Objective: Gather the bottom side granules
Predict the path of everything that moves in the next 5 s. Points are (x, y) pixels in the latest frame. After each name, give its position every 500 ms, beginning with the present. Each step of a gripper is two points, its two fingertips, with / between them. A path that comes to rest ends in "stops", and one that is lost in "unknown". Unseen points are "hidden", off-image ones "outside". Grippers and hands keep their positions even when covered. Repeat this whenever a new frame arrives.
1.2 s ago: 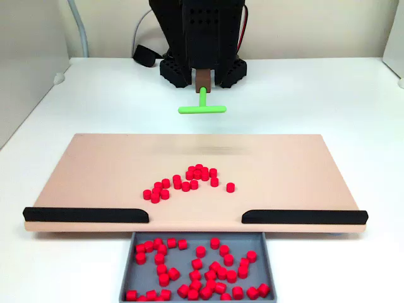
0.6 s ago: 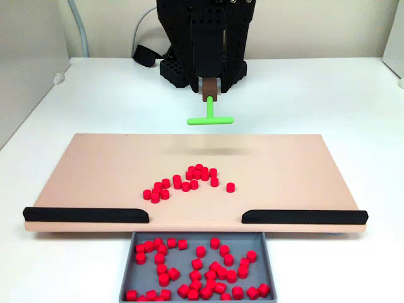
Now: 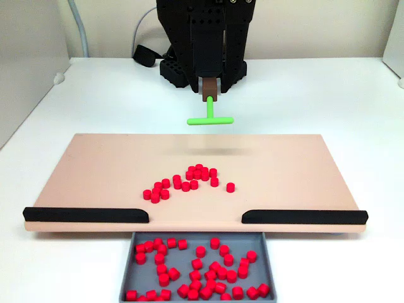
green T-shaped pusher with brown handle: (210, 102) (210, 102) (210, 102) (210, 102) (205, 110) (196, 123) (196, 133) (199, 140) (198, 147) (199, 158) (199, 158)
red cylindrical granule: (199, 169) (199, 169) (199, 169) (199, 169) (199, 169) (199, 169) (199, 169) (199, 169) (198, 173) (199, 183) (198, 189)
red cylindrical granule: (192, 170) (192, 170) (192, 170) (192, 170) (192, 170) (192, 170) (192, 170) (192, 170) (191, 173) (190, 183) (190, 189)
red cylindrical granule: (205, 171) (205, 171) (205, 171) (205, 171) (205, 171) (205, 171) (205, 171) (205, 171) (206, 173) (207, 183) (207, 189)
red cylindrical granule: (213, 173) (213, 173) (213, 173) (213, 173) (213, 173) (213, 173) (213, 173) (213, 173) (213, 174) (215, 183) (215, 189)
red cylindrical granule: (189, 175) (189, 175) (189, 175) (189, 175) (189, 175) (189, 175) (189, 175) (189, 175) (188, 178) (184, 185) (182, 189)
red cylindrical granule: (197, 174) (197, 174) (197, 174) (197, 174) (197, 174) (197, 174) (197, 174) (197, 174) (197, 178) (199, 188) (201, 194)
red cylindrical granule: (205, 176) (205, 176) (205, 176) (205, 176) (205, 176) (205, 176) (205, 176) (205, 176) (206, 178) (208, 188) (210, 194)
red cylindrical granule: (214, 182) (214, 182) (214, 182) (214, 182) (214, 182) (214, 182) (214, 182) (214, 182) (214, 182) (217, 189) (219, 194)
red cylindrical granule: (194, 184) (194, 184) (194, 184) (194, 184) (194, 184) (194, 184) (194, 184) (194, 184) (194, 184) (193, 190) (193, 194)
red cylindrical granule: (186, 186) (186, 186) (186, 186) (186, 186) (186, 186) (186, 186) (186, 186) (186, 186) (186, 186) (183, 191) (181, 194)
red cylindrical granule: (177, 184) (177, 184) (177, 184) (177, 184) (177, 184) (177, 184) (177, 184) (177, 184) (177, 184) (175, 188) (173, 192)
red cylindrical granule: (177, 179) (177, 179) (177, 179) (177, 179) (177, 179) (177, 179) (177, 179) (177, 179) (177, 179) (174, 183) (170, 187)
black robot gripper: (197, 92)/(223, 92) (197, 92)/(223, 92) (197, 92)/(222, 92) (196, 92)/(222, 92) (191, 102)/(217, 102) (184, 115)/(208, 115) (185, 124)/(209, 124) (187, 131)/(211, 131) (186, 138)/(211, 138) (186, 148)/(211, 148) (187, 148)/(213, 148)

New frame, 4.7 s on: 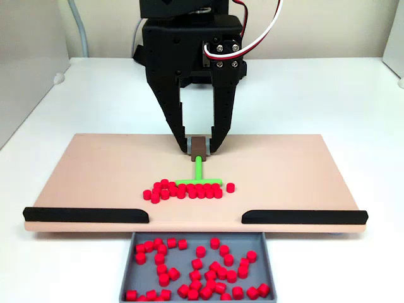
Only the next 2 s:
green T-shaped pusher with brown handle: (199, 162) (200, 155) (203, 117) (203, 95) (202, 102)
black robot gripper: (186, 152)/(211, 152) (188, 145)/(213, 145) (191, 109)/(218, 110) (191, 88)/(218, 89) (191, 95)/(217, 95)

